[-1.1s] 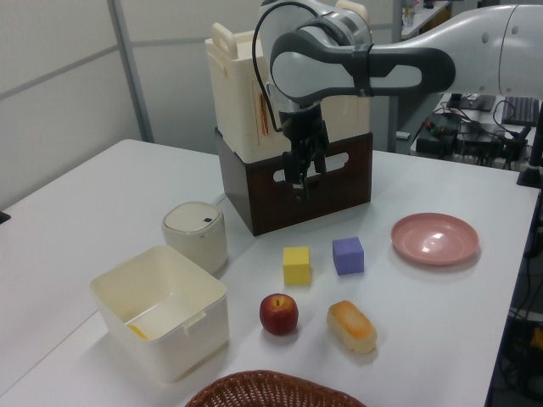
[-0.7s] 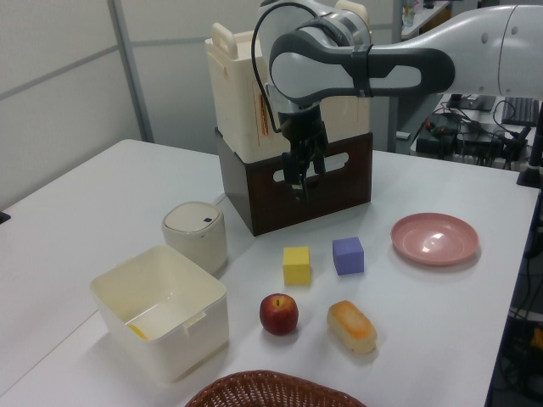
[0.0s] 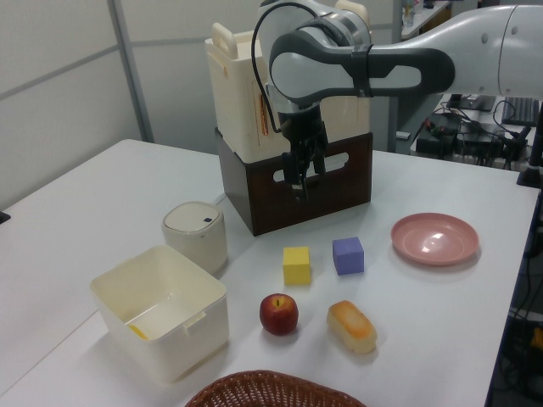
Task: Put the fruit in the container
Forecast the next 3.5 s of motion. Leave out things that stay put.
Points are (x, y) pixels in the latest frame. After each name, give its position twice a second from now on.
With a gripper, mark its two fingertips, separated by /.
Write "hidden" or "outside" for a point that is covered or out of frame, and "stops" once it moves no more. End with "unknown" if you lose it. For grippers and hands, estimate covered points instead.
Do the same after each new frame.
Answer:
red apple: (278, 314) (278, 314) (278, 314) (278, 314) (278, 315) (276, 296) (241, 257) (188, 283)
gripper: (321, 174)/(304, 197) (319, 178)/(302, 201) (307, 206)/(291, 229) (295, 275)/(283, 303) (281, 294)/(270, 322) (278, 293)/(270, 317) (264, 236)/(249, 257) (190, 253)/(156, 271)

